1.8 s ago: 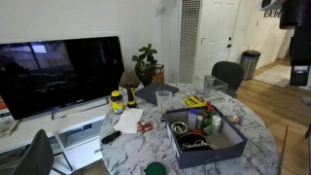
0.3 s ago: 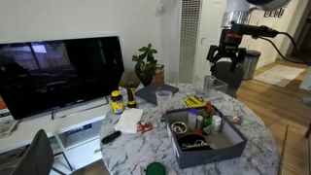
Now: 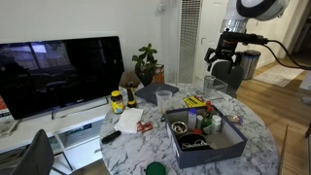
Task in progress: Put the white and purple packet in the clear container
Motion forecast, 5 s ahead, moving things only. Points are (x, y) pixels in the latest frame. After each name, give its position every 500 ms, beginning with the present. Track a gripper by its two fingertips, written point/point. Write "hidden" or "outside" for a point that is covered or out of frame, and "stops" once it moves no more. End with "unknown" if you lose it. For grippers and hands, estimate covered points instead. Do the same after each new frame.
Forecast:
gripper: (228, 74)/(210, 72) (242, 84)/(224, 82) (244, 90)/(227, 89) (249, 108)/(231, 106) (240, 116)/(225, 113) (238, 115)/(222, 112) (225, 109)/(211, 106) (222, 110)/(214, 109) (225, 112)/(217, 112) (226, 116)/(219, 116) (226, 118)/(217, 118)

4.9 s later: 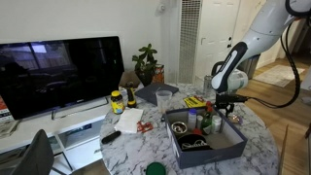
white and purple packet: (233, 119) (232, 118) (229, 115) (224, 103) (219, 90) (214, 79) (210, 76) (210, 71) (215, 74) (219, 78) (218, 80)
gripper: (226, 118)/(216, 118) (225, 118)/(218, 118) (223, 116)/(218, 116) (220, 96)/(215, 95) (222, 87)/(216, 86) (214, 71)/(210, 69) (210, 70)/(207, 66) (211, 63)/(209, 60) (218, 66)/(216, 63) (220, 72)/(218, 69) (219, 75)/(217, 71)

